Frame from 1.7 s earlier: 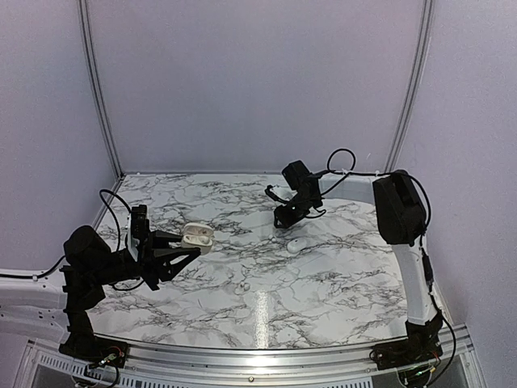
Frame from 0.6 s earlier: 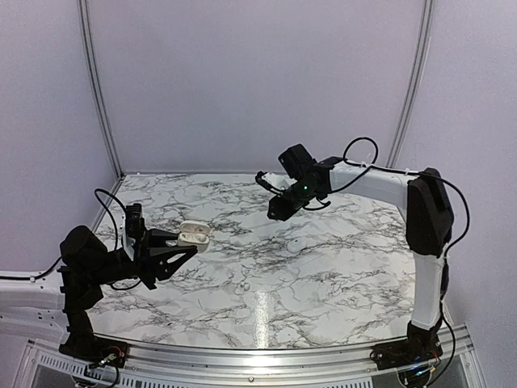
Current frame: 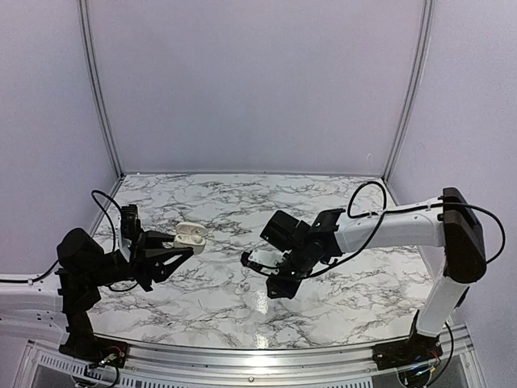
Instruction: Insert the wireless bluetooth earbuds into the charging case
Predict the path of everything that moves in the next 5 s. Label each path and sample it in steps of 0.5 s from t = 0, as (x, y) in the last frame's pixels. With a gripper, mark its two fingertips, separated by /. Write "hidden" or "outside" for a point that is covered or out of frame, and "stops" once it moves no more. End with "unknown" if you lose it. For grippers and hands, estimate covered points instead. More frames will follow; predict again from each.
cream earbud charging case: (190, 238) (189, 240) (189, 241) (187, 243) (183, 245) (178, 236) (176, 228) (175, 221) (170, 214) (163, 210) (160, 209)
cream wireless earbud: hidden hidden hidden hidden hidden (225, 192) (205, 197) (182, 197) (175, 194) hidden hidden
robot's left gripper: (190, 241)/(191, 250) (189, 243)/(189, 252) (190, 243)/(190, 253) (189, 243)/(189, 252) (183, 249)/(183, 261) (178, 245)/(178, 257) (176, 229)/(177, 239) (176, 223)/(178, 232) (173, 215)/(177, 223) (166, 211)/(171, 219) (163, 210)/(168, 218)
robot's right gripper: (270, 296)/(272, 292) (279, 312)/(282, 307) (281, 315)/(285, 307) (282, 314)/(285, 309) (262, 283)/(265, 278) (241, 209)/(244, 203) (203, 199)/(206, 194) (182, 198)/(186, 193) (170, 200)/(175, 197) (158, 198)/(164, 194) (152, 201)/(158, 197)

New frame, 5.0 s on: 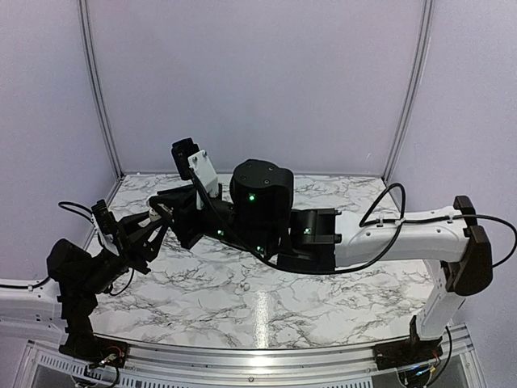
cream earbud charging case: (160, 209) (158, 209) (157, 209) (161, 210) (170, 213) (179, 217) stops
robot's left gripper: (164, 210)/(168, 218) (162, 209)/(167, 217) (159, 208)/(164, 216) (163, 213)/(168, 221) (169, 216)/(174, 222) (180, 221)/(185, 226) stops
robot's right gripper: (153, 201)/(158, 197) (149, 201)/(154, 198) (146, 207)/(158, 199) (143, 203)/(159, 191) (227, 179)/(251, 162) (293, 298)/(310, 287) (329, 346)/(345, 338) (326, 351)/(339, 346) (327, 354)/(336, 350) (326, 353)/(331, 351) (293, 326)/(298, 324)

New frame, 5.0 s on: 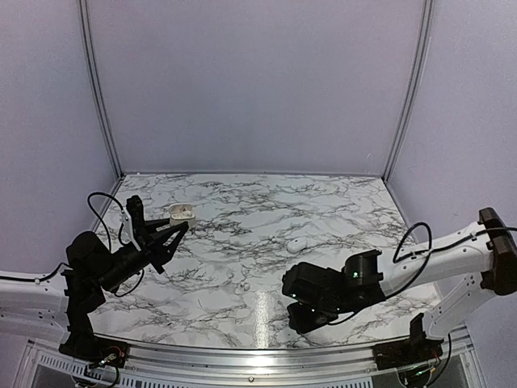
cream earbud charging case: (182, 216) (178, 214) (174, 211) (172, 211) (171, 211) (170, 211) (169, 211) (168, 210) stops
cream wireless earbud: hidden hidden hidden (263, 293) hidden hidden hidden (281, 274) (280, 275) hidden hidden
robot's left gripper: (180, 220)/(186, 225) (175, 216)/(180, 221) (174, 216)/(179, 221) (170, 214)/(175, 219) (170, 215)/(175, 220) (170, 215)/(175, 220) (168, 213)/(173, 218) stops
robot's right gripper: (291, 324)/(296, 322) (270, 293)/(274, 291) (260, 289)/(277, 281) (259, 284)/(272, 273) (260, 294)/(276, 283) (273, 284)/(289, 273) (286, 272)/(301, 263) (284, 268)/(296, 263) (271, 261)/(284, 253) (274, 272)/(288, 261) (286, 283)/(301, 272)

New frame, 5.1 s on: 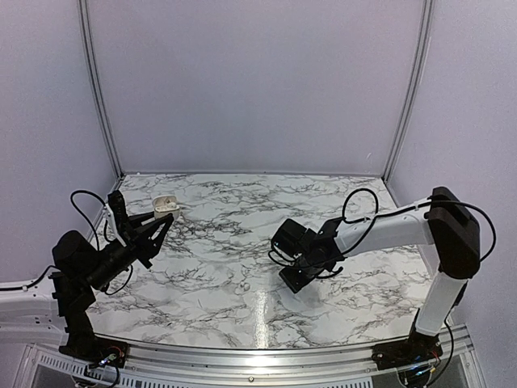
cream earbud charging case: (166, 208) (165, 208) (166, 209) (166, 210) (166, 212) (166, 216) (162, 211) (157, 211) stops
robot's right gripper: (289, 283)/(303, 272) (276, 275)/(289, 265) (281, 280)/(289, 273) (282, 278)/(286, 274) (281, 273)/(284, 269) (240, 200)/(244, 197) (184, 182)/(189, 178) (152, 201)/(157, 198) (147, 196)/(152, 193) (146, 198)/(152, 195) (146, 200)/(152, 198)

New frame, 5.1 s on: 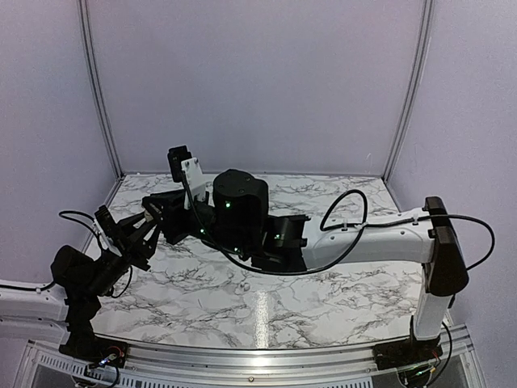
cream earbud charging case: (154, 210) (152, 209) (150, 208) (150, 206) (151, 208) (163, 223) (176, 236) (179, 240) (181, 206) (182, 211) (196, 224)
cream wireless earbud: hidden hidden hidden hidden hidden (158, 225) (168, 237) hidden hidden hidden hidden
robot's left gripper: (156, 210)/(162, 217) (153, 209)/(159, 215) (152, 208)/(158, 215) (151, 208)/(157, 214) (153, 210)/(159, 217) (164, 226)/(168, 235) (180, 238)/(179, 249) (181, 238)/(181, 248) (177, 207)/(181, 208) (181, 213)/(185, 210) (195, 225)/(199, 222)
robot's right gripper: (145, 202)/(151, 199) (144, 201)/(149, 199) (145, 200)/(152, 198) (143, 202)/(154, 198) (137, 194)/(154, 186) (175, 183)/(194, 165) (188, 239)/(191, 216) (189, 253)/(188, 232) (225, 236)/(230, 211) (267, 218)/(287, 197) (283, 207)/(307, 195)

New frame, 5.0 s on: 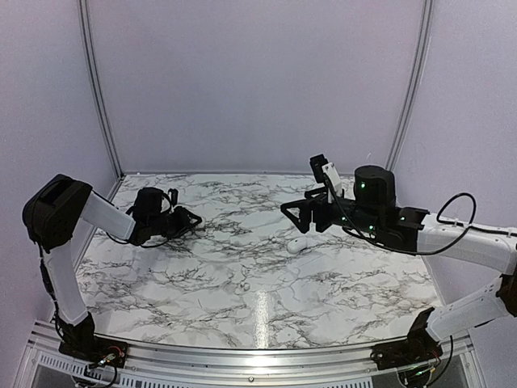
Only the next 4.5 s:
white oval charging case: (296, 245) (296, 245) (296, 245) (296, 245) hidden hidden (290, 237) (289, 255) (279, 277) (275, 284)
robot's left gripper: (194, 224)/(198, 221) (191, 232)/(201, 224) (171, 225)/(193, 214) (155, 205)/(178, 197) (156, 209)/(178, 204) (158, 208)/(180, 207) (192, 222)/(210, 245) (223, 260)/(231, 299) (250, 265)/(251, 298) (260, 279)/(258, 303)
robot's right gripper: (283, 207)/(306, 195) (283, 210)/(305, 200) (291, 218)/(314, 211) (291, 245)/(313, 236) (290, 252)/(311, 242) (290, 248)/(306, 239) (278, 240)/(289, 228) (278, 266)/(283, 259) (268, 290)/(271, 283) (265, 293)/(269, 287)

